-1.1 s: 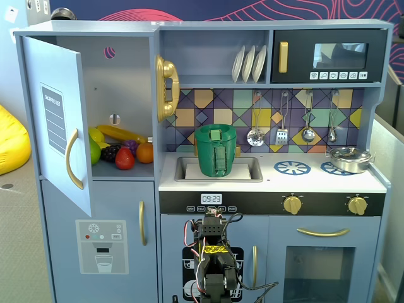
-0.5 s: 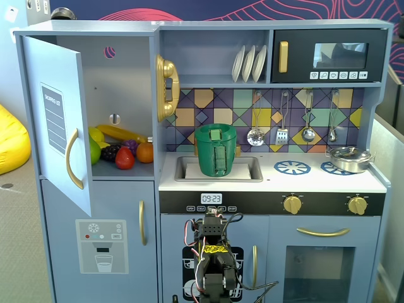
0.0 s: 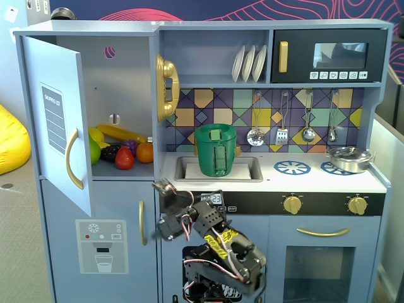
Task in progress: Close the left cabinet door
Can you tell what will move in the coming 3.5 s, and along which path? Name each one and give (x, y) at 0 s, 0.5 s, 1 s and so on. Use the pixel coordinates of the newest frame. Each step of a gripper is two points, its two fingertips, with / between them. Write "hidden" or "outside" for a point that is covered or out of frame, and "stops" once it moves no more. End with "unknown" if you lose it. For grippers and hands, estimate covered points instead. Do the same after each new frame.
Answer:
blue door with shopping list: (57, 122) (57, 122) (58, 122) (62, 121) (80, 112) (91, 107) stops
black robot gripper: (153, 223)/(152, 237) (101, 218)/(101, 230) (57, 212)/(57, 223) (53, 203)/(52, 213) (85, 183)/(83, 193) (120, 162)/(114, 169) (132, 184)/(126, 193) (191, 207)/(189, 216)

